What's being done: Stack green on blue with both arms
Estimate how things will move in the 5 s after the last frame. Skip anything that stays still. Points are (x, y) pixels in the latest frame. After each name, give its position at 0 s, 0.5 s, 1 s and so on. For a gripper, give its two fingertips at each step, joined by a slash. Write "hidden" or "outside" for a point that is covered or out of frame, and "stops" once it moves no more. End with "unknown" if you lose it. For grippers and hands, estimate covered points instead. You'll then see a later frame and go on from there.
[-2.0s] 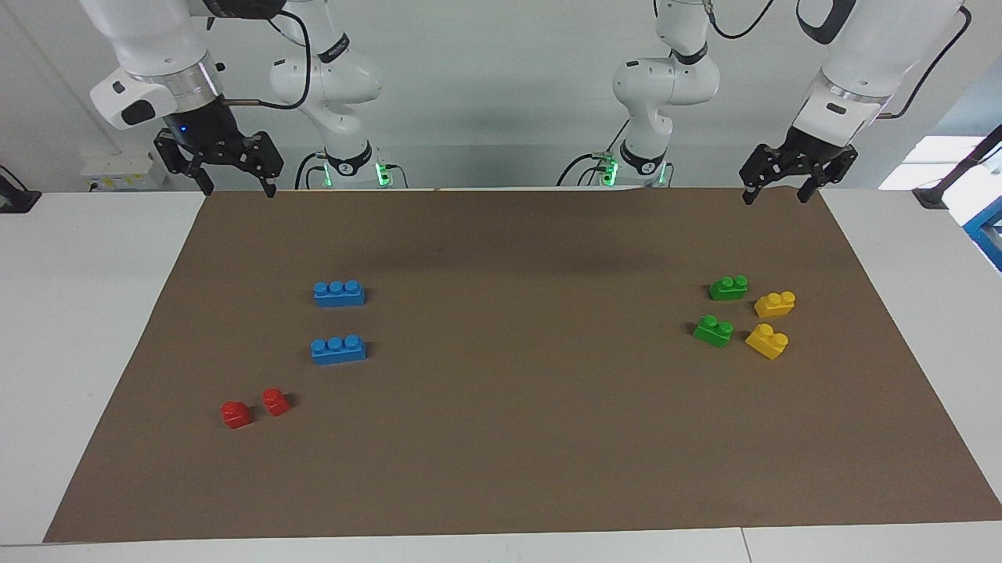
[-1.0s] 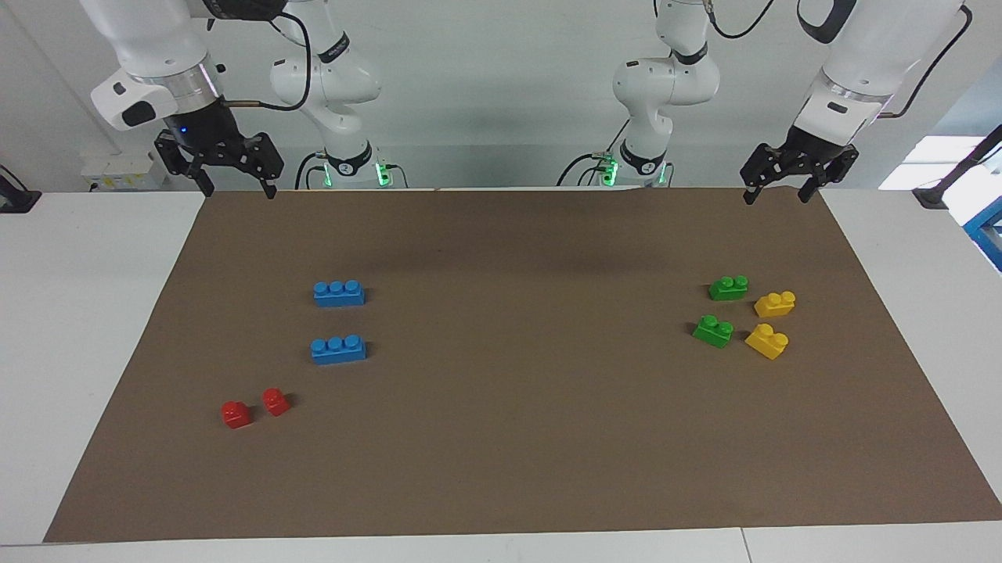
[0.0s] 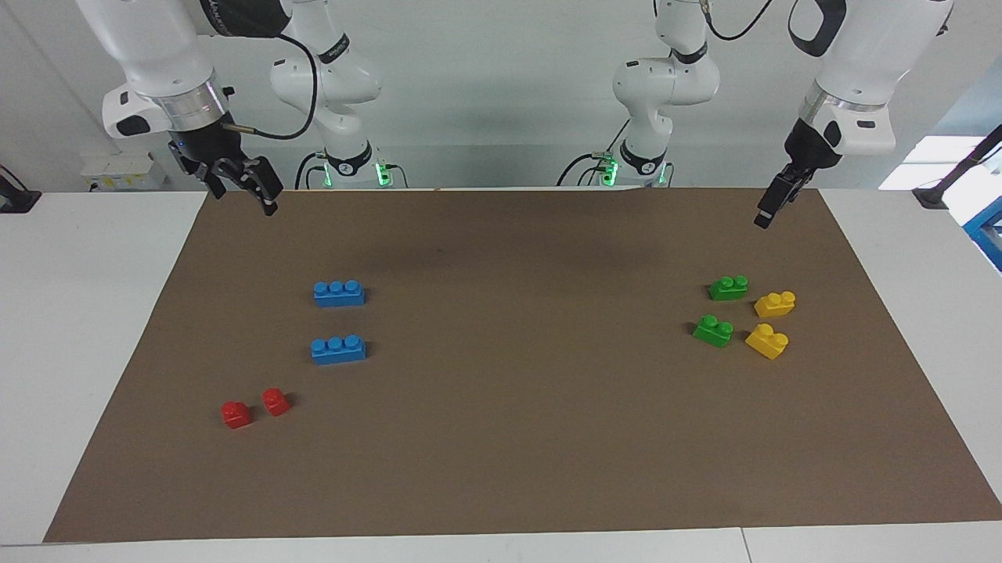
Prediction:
blue brick: (338, 350) (338, 350) (338, 350) (338, 350) (338, 350) (338, 350) (338, 350) (338, 350) (339, 349) (343, 348) (383, 331)
green brick: (714, 330) (714, 330) (714, 330) (714, 330) (714, 330) (714, 330) (712, 330) (711, 329) (712, 330) (719, 322) (709, 297)
robot's left gripper: (764, 224)/(787, 199) (768, 234)/(772, 203) (751, 262)/(755, 229) (738, 309)/(742, 275) (734, 334)/(737, 301) (727, 349)/(730, 315) (722, 352)/(724, 319) (721, 350)/(723, 323) (721, 346)/(722, 334) (730, 342)/(731, 329) (726, 314)/(729, 301)
robot's right gripper: (223, 196)/(271, 212) (268, 210)/(293, 242) (289, 242)/(293, 282) (295, 289)/(292, 331) (312, 308)/(312, 348) (312, 322)/(313, 361) (317, 331)/(318, 369) (323, 336)/(323, 374) (328, 339)/(328, 369) (331, 345)/(331, 358) (360, 332)/(361, 346)

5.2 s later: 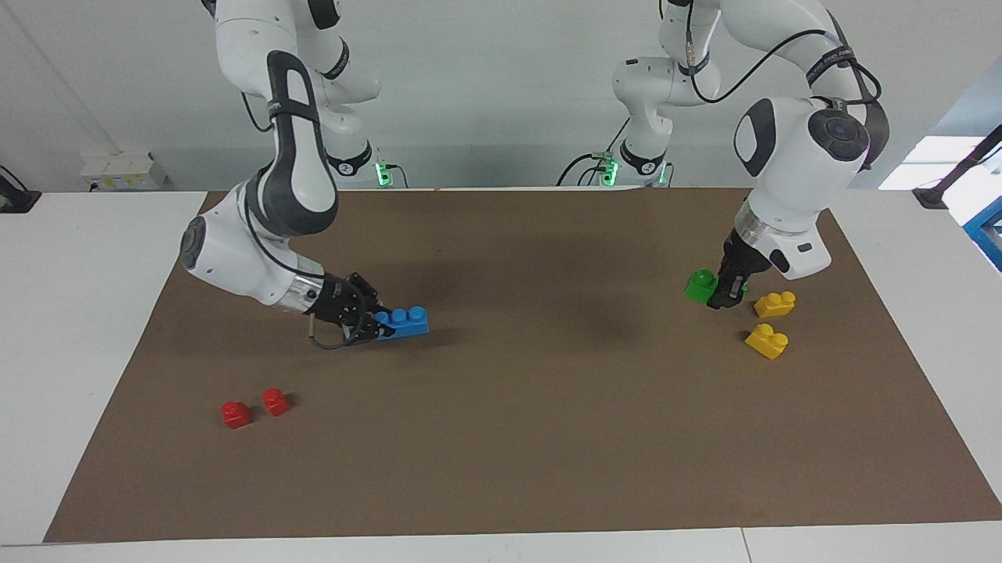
blue brick: (402, 322) (480, 305) (507, 309) (513, 315) (518, 319) stops
green brick: (703, 286) (664, 277) (626, 273) (582, 272) (546, 274) (534, 289) (529, 301) (528, 306) stops
robot's left gripper: (714, 306)/(717, 292) (681, 292)/(679, 277) (639, 283)/(634, 269) (587, 281)/(583, 267) (562, 289)/(558, 276) (551, 301)/(547, 288) (542, 316)/(540, 303) (541, 317)/(538, 304) (540, 320)/(538, 308) (542, 321)/(540, 307) (549, 328)/(543, 294)
robot's right gripper: (391, 318)/(392, 333) (471, 295)/(473, 309) (510, 305)/(510, 319) (510, 312)/(510, 325) stops

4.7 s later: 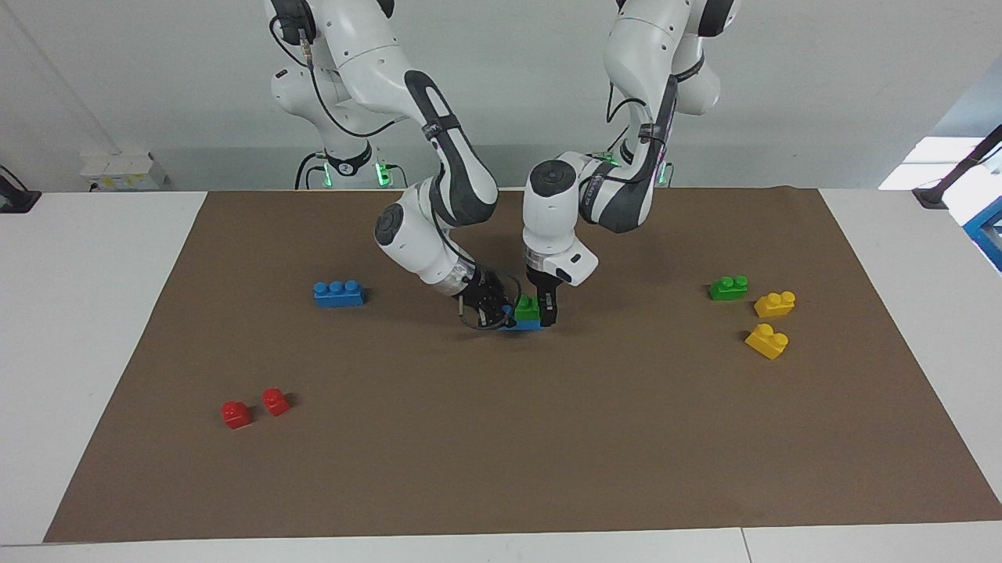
robot's left gripper: (545, 326)/(542, 302) (556, 324)/(552, 290) (588, 315)/(591, 281) (651, 301)/(665, 268) (716, 256)/(745, 231) (736, 237)/(775, 219) (745, 223)/(787, 209) (763, 211)/(807, 198) (768, 213)/(815, 202) stops
robot's right gripper: (513, 312)/(513, 324) (509, 302)/(510, 333) (502, 305)/(503, 338) (458, 309)/(465, 342) (403, 313)/(422, 341) (342, 301)/(377, 317) (264, 258)/(313, 267) (232, 237)/(283, 243) (217, 211)/(268, 218) (185, 209)/(235, 218) (192, 208)/(243, 216)

